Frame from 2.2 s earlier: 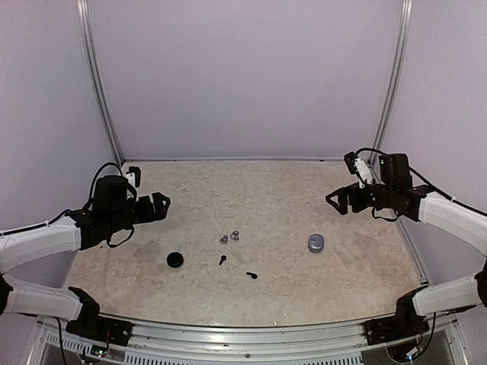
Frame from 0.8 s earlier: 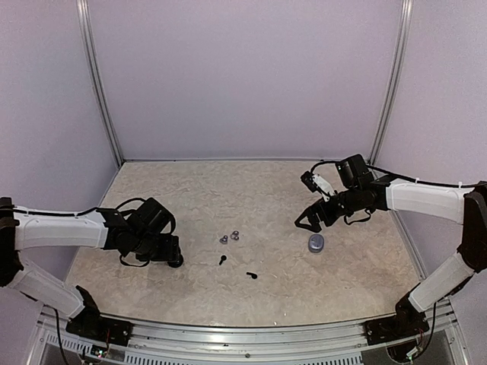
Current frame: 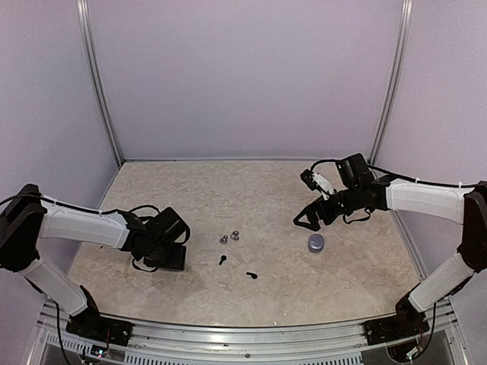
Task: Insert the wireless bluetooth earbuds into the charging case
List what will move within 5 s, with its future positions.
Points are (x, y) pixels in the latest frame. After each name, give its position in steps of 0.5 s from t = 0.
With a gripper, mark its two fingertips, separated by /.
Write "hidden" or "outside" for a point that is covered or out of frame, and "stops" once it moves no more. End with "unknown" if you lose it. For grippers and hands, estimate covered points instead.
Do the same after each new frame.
black round charging case: (175, 260) (171, 250) (172, 250) (174, 250) (192, 233) (227, 200) (254, 188) (262, 188) (266, 186) (270, 184) (278, 185)
robot's left gripper: (164, 260)/(184, 262) (157, 244)/(178, 245) (163, 250)/(184, 253) (165, 248)/(184, 252) (171, 248)/(185, 250) (221, 201)/(236, 199) (254, 191)/(266, 183) (261, 191)/(272, 181) (262, 189)/(273, 179) (258, 192)/(275, 177) (237, 187)/(252, 185)
robot's right gripper: (295, 222)/(311, 209) (295, 222)/(311, 209) (294, 222)/(311, 209) (294, 223)/(310, 211) (293, 225)/(309, 214) (291, 214)/(305, 206) (271, 202)/(287, 195) (258, 195)/(277, 190) (260, 191)/(273, 187) (266, 191)/(272, 189) (276, 188)/(281, 183)

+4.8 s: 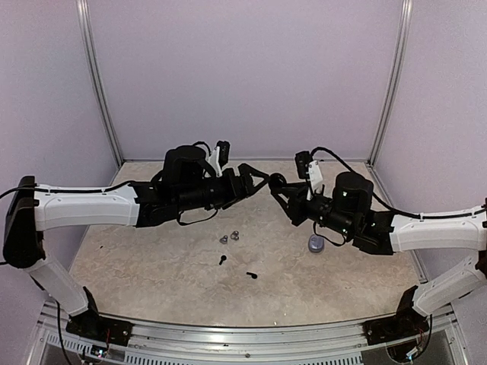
black round charging case: (278, 182) (277, 194) (274, 204) (271, 213) (269, 219) (270, 221) (270, 222) stops
robot's left gripper: (248, 190)/(268, 178) (242, 184)/(248, 198) (259, 193)/(263, 212) (266, 204)/(268, 218) (268, 210)/(269, 217) (267, 214)/(268, 220) (269, 215)/(269, 222) (269, 215)/(269, 221) (269, 214)/(269, 221) (268, 209)/(270, 224) (261, 199)/(265, 211)
robot's right gripper: (273, 191)/(278, 188) (275, 202)/(278, 196) (268, 222)/(269, 215) (267, 226)/(267, 219) (267, 230)/(267, 217) (273, 234)/(274, 211) (272, 232)/(271, 217) (271, 233)/(270, 221) (270, 234)/(269, 223) (270, 233)/(269, 226) (271, 235)/(271, 228)

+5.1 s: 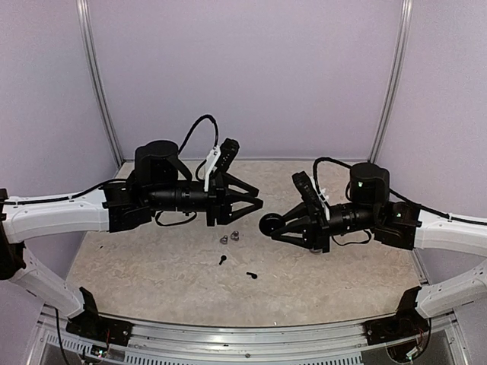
black round charging case: (272, 225) (273, 228) (274, 228) (275, 226) (286, 225) (302, 229) (308, 236) (305, 240) (305, 237) (307, 233) (308, 233)
robot's left gripper: (257, 192)/(262, 204) (256, 193)/(260, 212) (265, 210)/(270, 228) (262, 202)/(267, 216) (250, 194)/(257, 209) (232, 212)/(237, 228) (231, 229)/(236, 247) (226, 238)/(235, 248) (222, 241)/(231, 246) (219, 256)/(225, 260) (221, 255)/(226, 258)
robot's right gripper: (272, 236)/(272, 228) (274, 237)/(274, 230) (275, 237)/(274, 230) (276, 239)/(275, 231) (285, 240)/(285, 231) (305, 244)/(304, 233) (308, 251)/(307, 240) (306, 253)/(305, 243) (305, 250)/(305, 240) (307, 245)/(308, 235) (308, 245)/(309, 235)

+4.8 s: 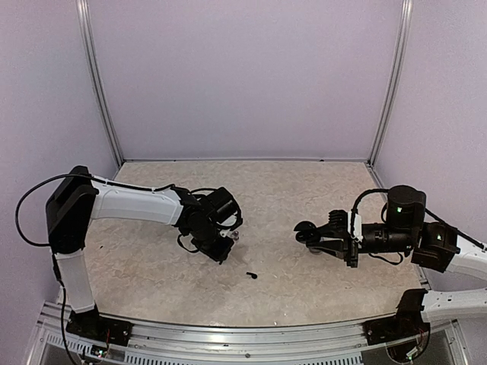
black round charging case: (307, 233) (308, 233) (309, 233) (308, 231) (299, 220) (289, 214) (286, 207) (285, 202) stops
black earbud: (223, 260) (223, 260) (223, 260) (223, 256) (229, 224) (245, 200) (260, 198) (268, 199) (273, 196) stops
robot's left gripper: (221, 255)/(226, 258) (221, 254)/(228, 259) (222, 255)/(226, 258) (223, 253)/(226, 255) (229, 222)/(232, 224) (242, 188)/(246, 189) (261, 187)/(265, 188) (268, 190)/(272, 191) (271, 188)/(275, 189) stops
robot's right gripper: (308, 245)/(308, 235) (308, 245)/(309, 235) (309, 245)/(310, 235) (308, 244)/(309, 235) (300, 231)/(302, 223) (285, 227)/(289, 220) (281, 217)/(286, 212) (282, 214)/(286, 210) stops

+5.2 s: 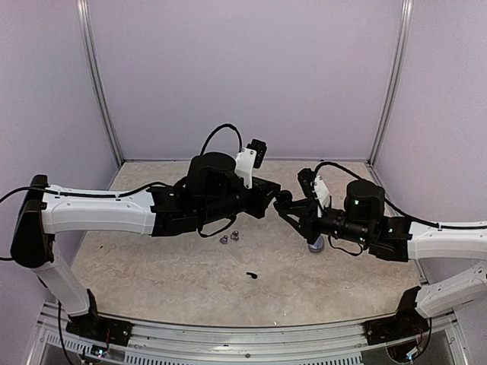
black earbud: (276, 196) (277, 197) (277, 196) (273, 194) (273, 197) (276, 202) (275, 202) (266, 195) (270, 196) (276, 200) (278, 200)
robot's left gripper: (275, 187)/(279, 188) (276, 187)/(280, 189) (277, 187)/(281, 189) (270, 182)/(274, 184) (273, 188)/(277, 190) (275, 197)/(278, 199) (275, 196)/(278, 198) (265, 184)/(269, 186) (270, 185)/(274, 188) (274, 189)/(278, 192) (277, 191)/(281, 194)

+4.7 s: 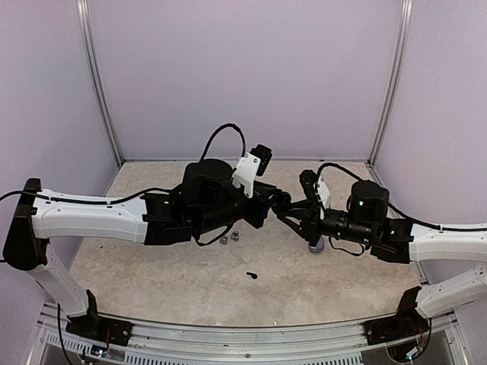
black round charging case: (282, 202) (282, 202) (283, 201) (286, 202) (286, 213) (281, 228) (280, 235) stops
robot's left gripper: (276, 190)/(280, 193) (277, 191)/(281, 194) (277, 192)/(284, 196) (274, 184)/(287, 192) (240, 164)/(251, 178) (270, 211)/(274, 229) (277, 219)/(280, 232) (279, 224)/(281, 231) (279, 221)/(281, 228) stops
robot's right gripper: (279, 214)/(283, 209) (279, 213)/(283, 208) (281, 213)/(285, 208) (283, 212)/(287, 206) (284, 227)/(286, 219) (282, 245)/(281, 236) (280, 248)/(279, 240) (281, 250)/(279, 241) (282, 249)/(281, 235) (282, 251)/(281, 237) (283, 247)/(282, 237)

